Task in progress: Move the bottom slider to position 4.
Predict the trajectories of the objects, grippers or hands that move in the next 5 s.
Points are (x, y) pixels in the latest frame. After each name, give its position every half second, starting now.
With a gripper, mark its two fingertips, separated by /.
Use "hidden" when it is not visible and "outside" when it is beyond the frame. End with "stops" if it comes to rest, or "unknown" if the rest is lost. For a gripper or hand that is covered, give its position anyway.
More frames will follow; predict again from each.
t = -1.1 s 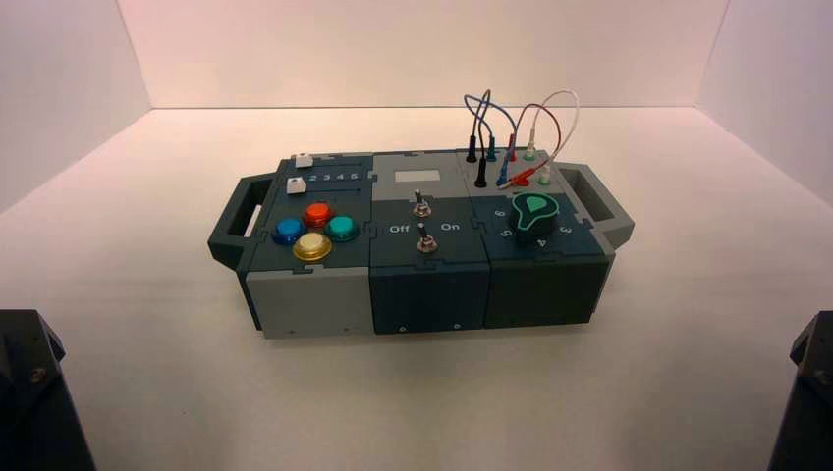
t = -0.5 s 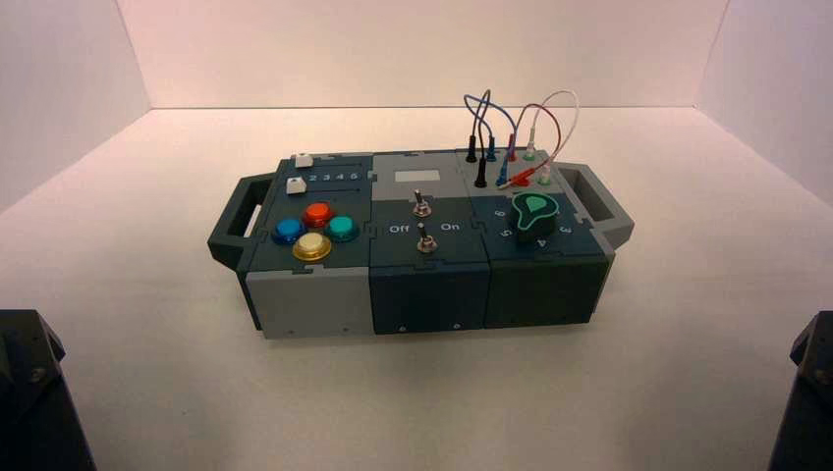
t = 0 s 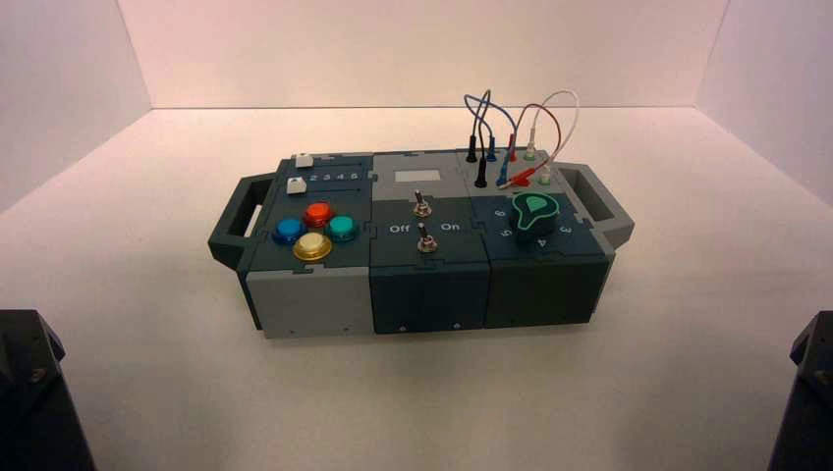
white slider knob: (295, 186) (295, 186) (295, 186) (295, 186) (295, 186) (295, 186) (298, 186) (301, 185) (303, 185) (319, 185) (329, 183)
robot's left gripper: outside outside (192, 41)/(192, 41) (215, 105)/(215, 105) (234, 160)/(234, 160) (254, 167)/(254, 167) (274, 175)/(274, 175) (282, 181)/(282, 181) (293, 180)/(293, 180) (306, 183)/(306, 183) (317, 184)/(318, 184)
robot's right gripper: outside outside (525, 35)/(525, 35) (494, 57)/(494, 57) stops

